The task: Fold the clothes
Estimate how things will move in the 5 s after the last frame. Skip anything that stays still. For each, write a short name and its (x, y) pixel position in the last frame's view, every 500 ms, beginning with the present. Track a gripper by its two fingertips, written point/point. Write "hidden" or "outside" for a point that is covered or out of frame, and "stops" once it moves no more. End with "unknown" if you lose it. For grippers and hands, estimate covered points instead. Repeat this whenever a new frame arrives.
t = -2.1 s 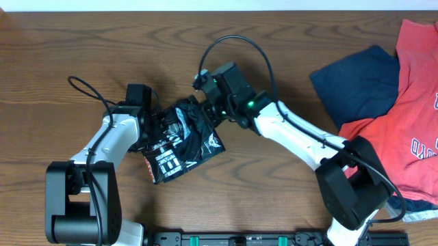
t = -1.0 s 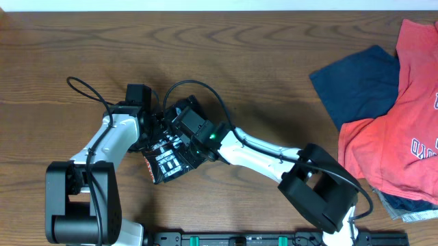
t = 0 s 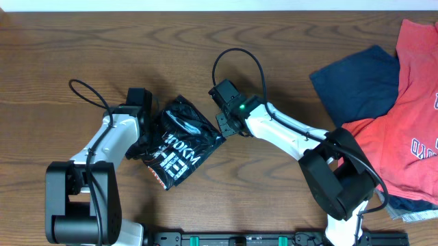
robot's left gripper: (146, 152)/(152, 150) (146, 152)/(152, 150) (146, 152)/(152, 150) (146, 152)/(152, 150) (146, 152)/(152, 150) (146, 152)/(152, 150) (146, 152)/(152, 150) (145, 156)/(151, 154) (133, 112)/(165, 105) (162, 115)/(188, 116) (178, 123)/(178, 123)
robot's right gripper: (229, 123)/(236, 121) (195, 135)/(198, 131) (185, 146)/(187, 143) (216, 110)/(219, 108) (196, 107)/(201, 103) (172, 132)/(177, 126) (183, 119)/(192, 112) (216, 102)/(231, 96) (256, 103)/(275, 97) (263, 113)/(281, 109) (263, 113)/(281, 108)

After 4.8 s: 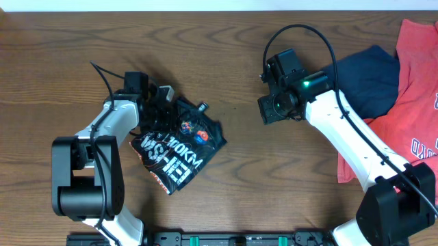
black printed jersey: (178, 145) (178, 128) (94, 96) (73, 98) (64, 100) stops
robot's left gripper: (175, 125)/(181, 125) (168, 104)/(169, 104) (66, 98)/(69, 93) (43, 114)/(53, 88) (128, 99)/(148, 82) (161, 162)/(192, 156) (139, 147)/(174, 145) (113, 162)/(152, 164) (116, 172)/(154, 172) (118, 185)/(156, 184) (118, 186)/(156, 185)
robot's right gripper: (263, 113)/(281, 108) (263, 114)/(281, 109) (265, 115)/(283, 111) (265, 115)/(284, 110) (262, 100)/(294, 101) (312, 129)/(344, 140) (330, 122)/(368, 129) (345, 167)/(386, 174) (340, 176)/(380, 184) (322, 140)/(362, 134) (321, 135)/(359, 133)

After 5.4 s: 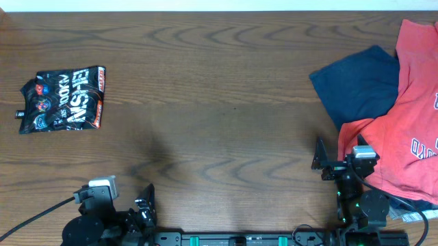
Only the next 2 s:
robot's left gripper: (118, 186)/(156, 185) (118, 186)/(156, 185) (113, 174)/(148, 165) (112, 137)/(148, 133) (115, 139)/(151, 136)

